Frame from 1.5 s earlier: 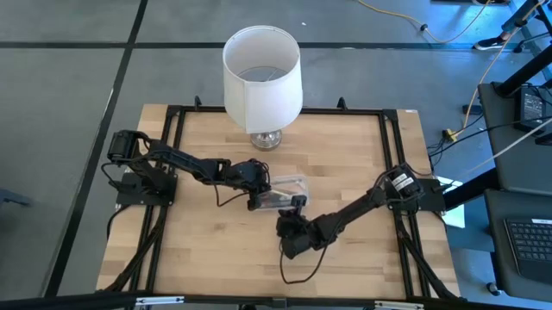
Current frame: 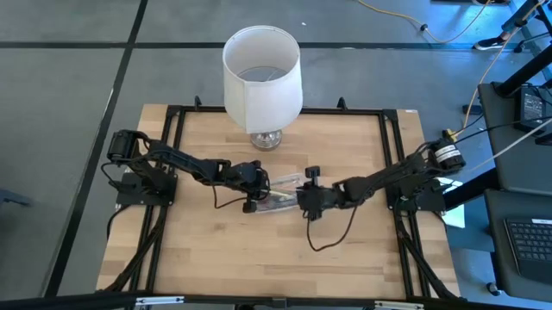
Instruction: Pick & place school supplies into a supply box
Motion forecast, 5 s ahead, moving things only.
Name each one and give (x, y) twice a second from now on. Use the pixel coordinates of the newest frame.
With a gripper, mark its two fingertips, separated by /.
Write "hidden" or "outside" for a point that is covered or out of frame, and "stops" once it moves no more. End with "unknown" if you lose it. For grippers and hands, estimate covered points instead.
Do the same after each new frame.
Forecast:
robot's right gripper: (297, 190)/(297, 188) (292, 202)/(290, 191) (294, 202)/(293, 192) (295, 207)/(295, 198) (296, 211)/(296, 202) (296, 213)/(296, 204) (296, 214)/(296, 205) (296, 214)/(296, 205) (297, 214)/(296, 204) (296, 213)/(295, 204) (297, 206)/(297, 197)

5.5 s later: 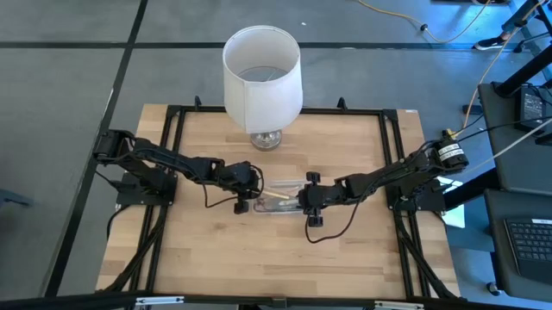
robot's left gripper: (259, 192)/(259, 195) (258, 190)/(258, 194) (253, 187)/(252, 191) (239, 174)/(238, 177) (230, 171)/(230, 175) (226, 171)/(226, 173) (226, 168)/(226, 171) (226, 166)/(226, 169) (225, 170)/(224, 173) (218, 170)/(217, 173) (217, 168)/(217, 172)
robot's right gripper: (298, 208)/(297, 198) (298, 208)/(298, 198) (311, 204)/(310, 194) (331, 196)/(330, 186) (342, 192)/(340, 182) (348, 190)/(347, 180) (352, 190)/(351, 179) (351, 189)/(350, 179) (350, 180)/(351, 170) stops

